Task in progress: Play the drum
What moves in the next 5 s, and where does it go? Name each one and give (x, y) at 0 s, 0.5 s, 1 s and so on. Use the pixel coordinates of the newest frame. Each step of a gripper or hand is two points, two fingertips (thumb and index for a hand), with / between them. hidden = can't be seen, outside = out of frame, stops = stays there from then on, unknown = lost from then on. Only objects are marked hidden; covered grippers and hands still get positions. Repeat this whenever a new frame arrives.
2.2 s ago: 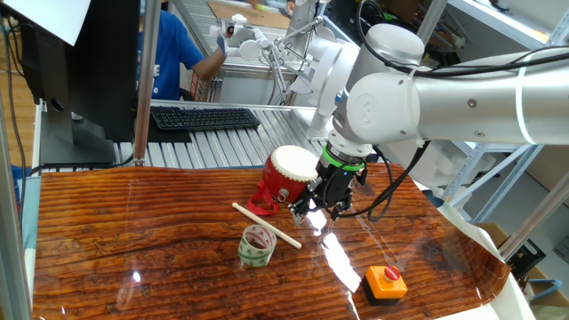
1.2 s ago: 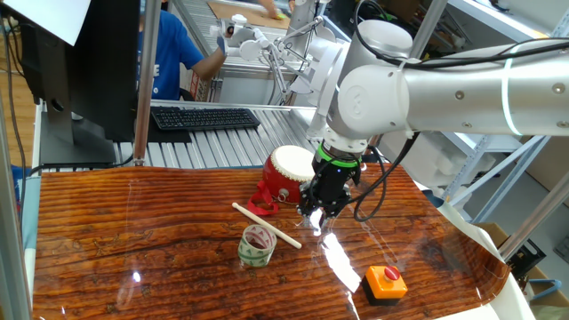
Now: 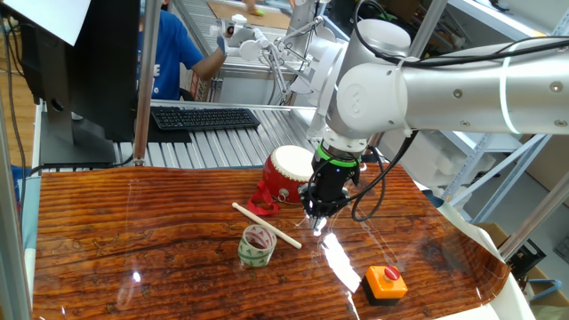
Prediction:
operator's white-gloved hand: (232, 25)/(242, 28) (232, 25)/(242, 28) (232, 25)/(242, 28) (232, 25)/(242, 28) (231, 26)/(241, 28) (229, 27)/(239, 30) (228, 28)/(237, 31) (226, 30)/(236, 33) (226, 33)/(236, 35) stops
gripper: (311, 227)/(311, 227) (311, 227)/(311, 227) (311, 227)/(311, 227) (311, 227)/(311, 227) (310, 228)/(310, 228) (303, 228)/(303, 228) (297, 220)/(297, 220) (294, 216)/(294, 216) stops

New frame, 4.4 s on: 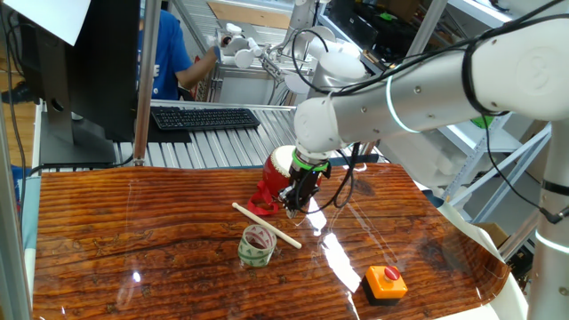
operator's white-gloved hand: (226, 35)/(236, 36) (225, 36)/(235, 38) (225, 37)/(235, 39) (224, 39)/(235, 40) (224, 40)/(235, 42) (224, 40)/(235, 42) (225, 37)/(235, 39) (229, 24)/(239, 27) (231, 17)/(242, 20) stops
gripper: (289, 217)/(289, 217) (289, 217)/(289, 217) (288, 220)/(288, 220) (287, 224)/(289, 223) (287, 224)/(289, 223) (286, 224)/(288, 223) (286, 224)/(289, 223) (285, 225)/(290, 223) (285, 225)/(290, 223) (284, 225)/(290, 223) (279, 226)/(285, 225)

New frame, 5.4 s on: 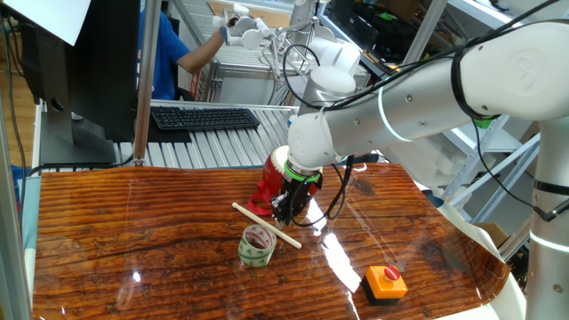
wooden drumstick: (267, 226) (267, 226) (267, 226) (267, 226) (267, 226) (267, 226) (268, 225) (273, 223) (278, 220) (284, 217) (300, 212)
operator's white-gloved hand: (231, 16)/(243, 19) (230, 17)/(241, 20) (230, 17)/(241, 20) (230, 17)/(242, 20) (229, 18)/(241, 21) (229, 19)/(241, 22) (229, 19)/(240, 22) (230, 16)/(242, 18) (232, 13)/(244, 15) (234, 9)/(246, 12) (239, 4)/(251, 6)
gripper: (278, 227)/(284, 225) (276, 229)/(281, 227) (277, 229)/(283, 227) (279, 231)/(279, 231) (275, 232)/(280, 231) (272, 234)/(280, 231) (271, 235)/(280, 232) (274, 234)/(277, 233) (278, 230)/(282, 229) (292, 224)/(296, 223) (306, 212)/(310, 212)

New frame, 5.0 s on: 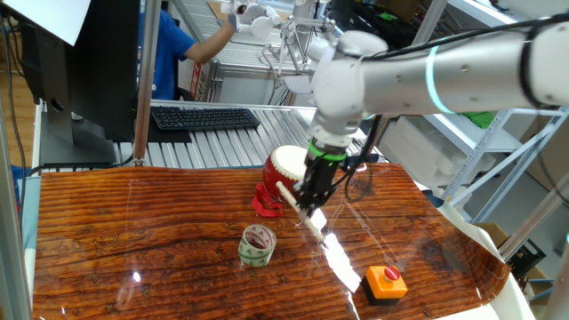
wooden drumstick: (300, 212) (310, 194) (313, 193) (313, 192) (314, 193) (316, 191) (327, 185) (329, 183) (328, 182) (332, 179) (334, 178)
operator's white-gloved hand: (239, 4)/(251, 6) (243, 0)/(254, 1) (243, 0)/(254, 1) (239, 1)/(251, 2) (231, 5)/(243, 7) (229, 13)/(241, 16) (233, 8)/(245, 11) (233, 7)/(245, 9) (233, 6)/(244, 9) (235, 5)/(246, 8) (237, 7)/(248, 11)
gripper: (304, 216)/(308, 216) (310, 201)/(314, 200) (313, 201)/(317, 201) (312, 200)/(316, 200) (312, 200)/(316, 200) (313, 200)/(317, 200) (325, 193)/(329, 193) (331, 191)/(335, 191) (327, 188)/(331, 188) (332, 185)/(337, 186) (332, 184)/(336, 185)

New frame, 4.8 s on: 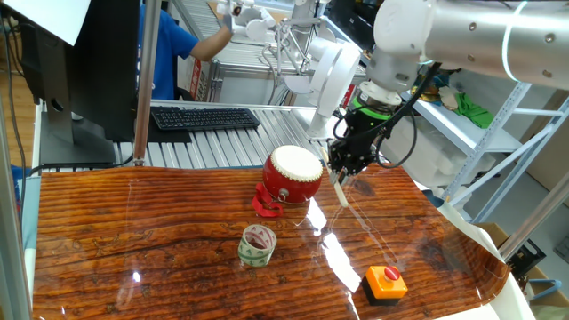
wooden drumstick: (334, 178) (334, 178) (335, 178) (331, 164) (326, 158) (322, 163) (319, 167) (311, 175) (310, 175) (319, 164) (316, 162)
operator's white-gloved hand: (236, 4)/(247, 8) (238, 12)/(250, 16) (239, 15)/(252, 20) (239, 12)/(251, 16) (239, 12)/(251, 17) (238, 16)/(251, 20) (236, 18)/(249, 22) (234, 21)/(246, 25) (234, 20)/(246, 24) (236, 13)/(249, 17) (235, 13)/(248, 17)
gripper: (331, 183)/(336, 184) (332, 184)/(336, 185) (333, 184)/(337, 185) (331, 167)/(335, 167) (323, 160)/(327, 161) (323, 167)/(327, 167) (317, 171)/(321, 172) (302, 181)/(306, 182) (311, 173)/(315, 173) (315, 163)/(319, 163) (312, 159)/(316, 160)

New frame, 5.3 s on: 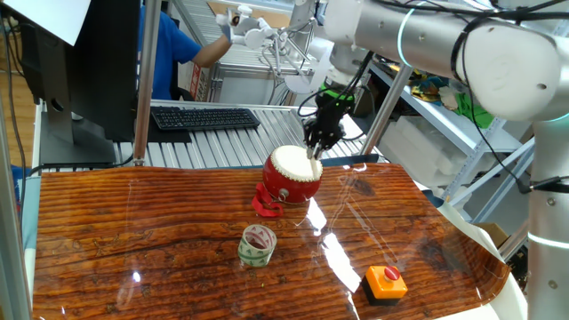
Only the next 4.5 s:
wooden drumstick: (313, 161) (309, 168) (303, 172) (301, 172) (300, 173) (300, 174) (300, 173) (301, 172) stops
gripper: (308, 159)/(312, 159) (305, 163)/(309, 164) (299, 166)/(303, 167) (297, 171)/(301, 171) (297, 168)/(300, 168) (297, 172)/(301, 172) (296, 170)/(300, 170) (297, 170)/(300, 171) (296, 171)/(301, 172) (294, 162)/(312, 165)

